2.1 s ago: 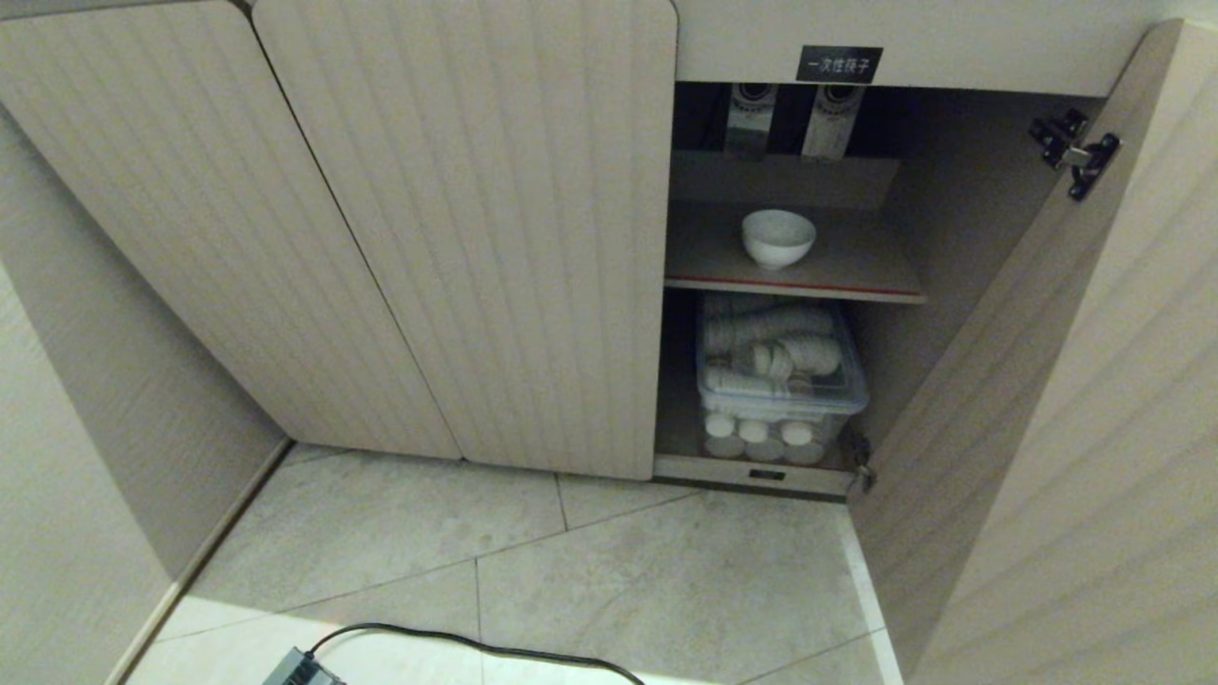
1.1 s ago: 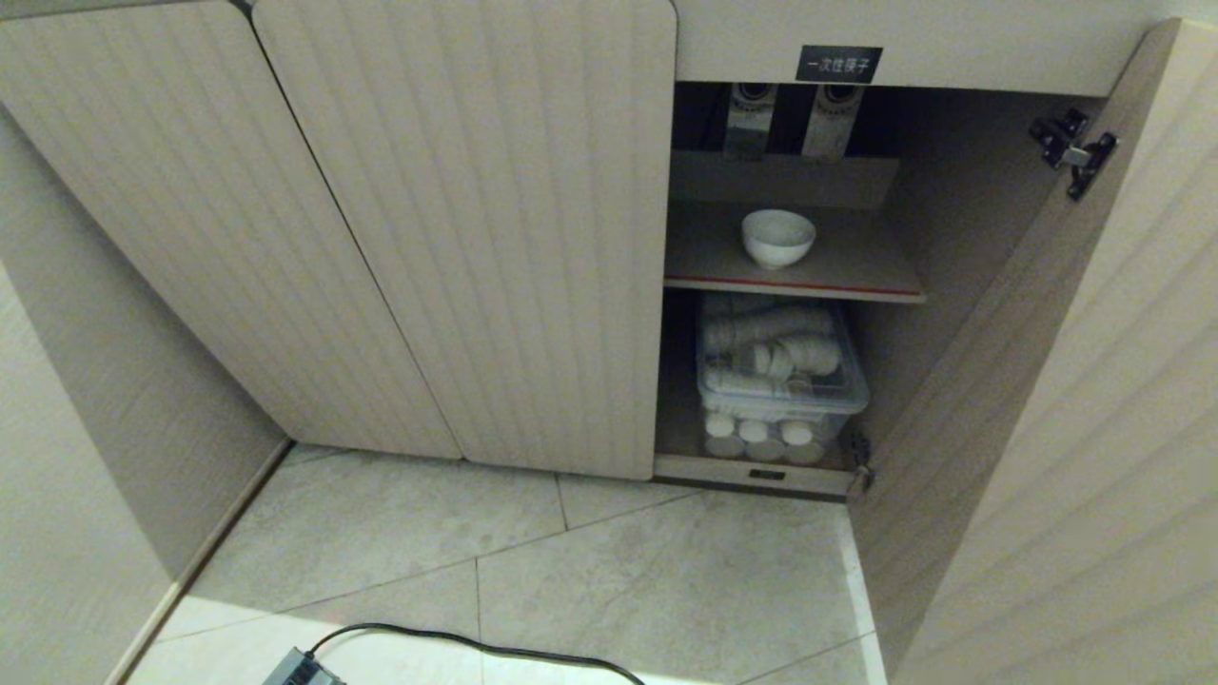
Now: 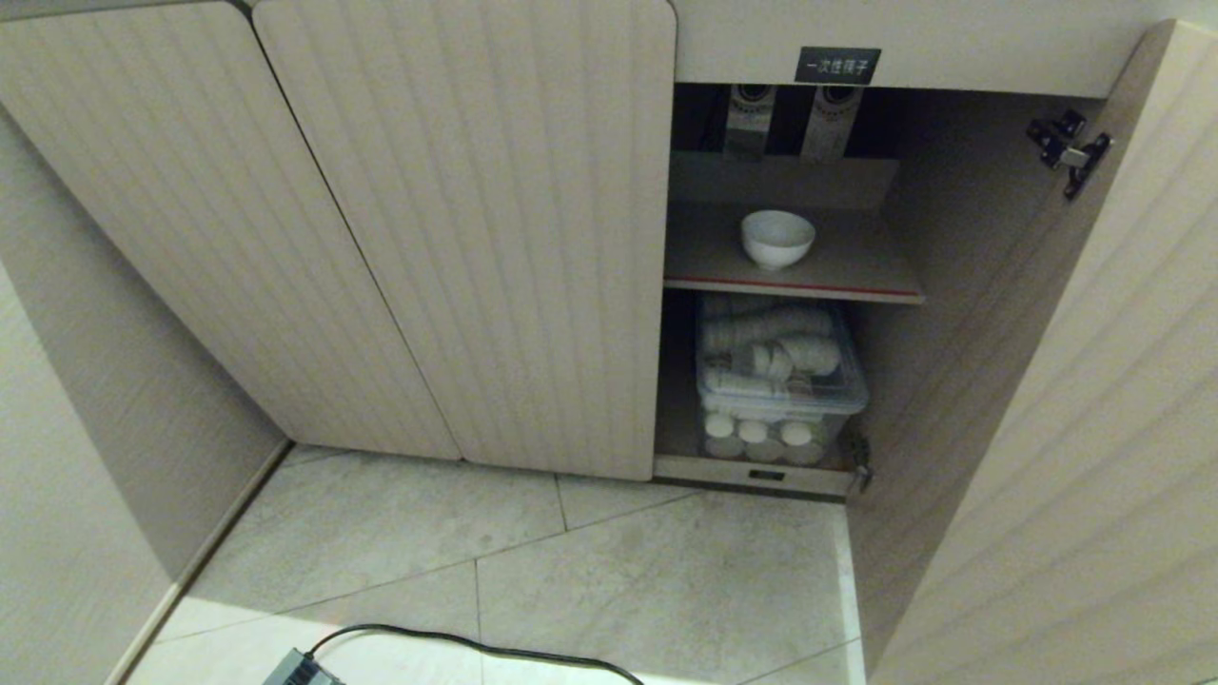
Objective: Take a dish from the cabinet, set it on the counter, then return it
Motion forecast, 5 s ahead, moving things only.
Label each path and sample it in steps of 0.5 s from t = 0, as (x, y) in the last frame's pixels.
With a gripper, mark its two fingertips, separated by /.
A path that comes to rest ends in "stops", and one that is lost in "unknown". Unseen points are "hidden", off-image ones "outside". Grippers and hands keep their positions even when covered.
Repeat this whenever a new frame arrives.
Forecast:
ribbed beige cabinet door: (1077, 445) (1075, 445) (1070, 440) (1063, 431) (1051, 411) (1038, 386) (1025, 361) (985, 331) (933, 292) (907, 272) (889, 259)
robot's right gripper: outside outside outside outside outside (1172, 322)/(1177, 321) (1097, 307)/(1101, 307) (1037, 295)/(1042, 295) (981, 269)/(985, 268) (978, 228)/(983, 228) (1068, 222)/(1073, 223)

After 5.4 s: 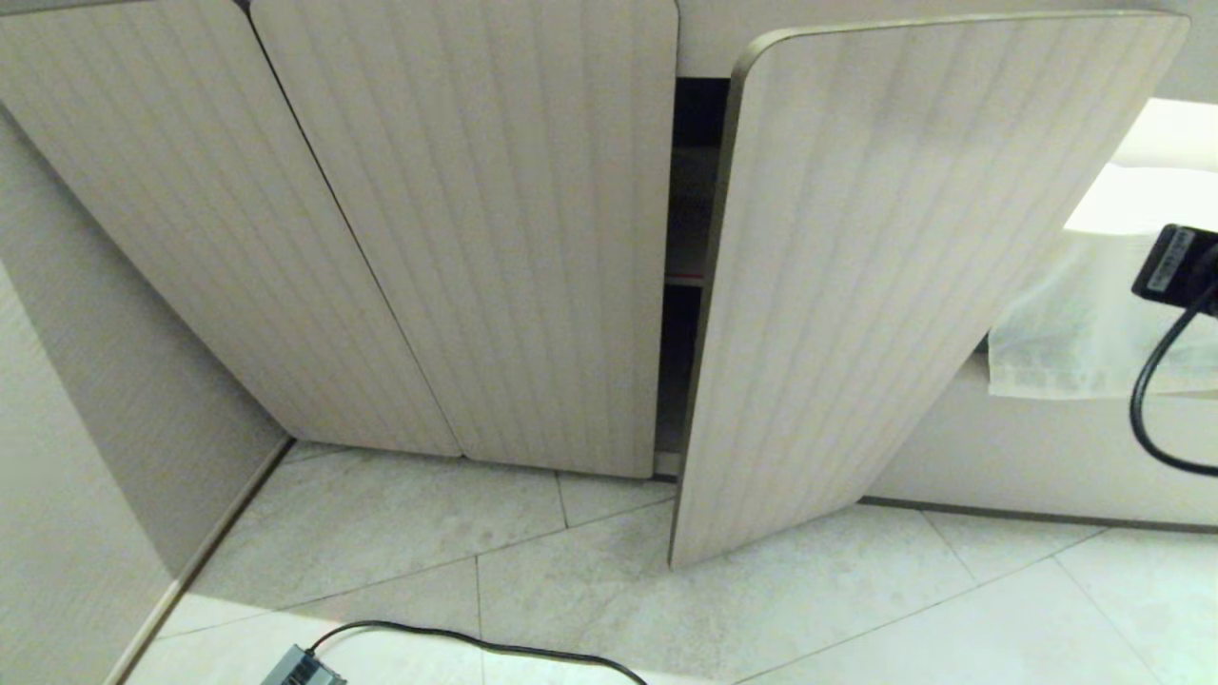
ribbed beige cabinet door: (875, 249) (873, 241) (872, 233) (870, 228) stops
robot's right gripper: (1176, 259)/(1181, 260) outside outside outside outside outside outside stops

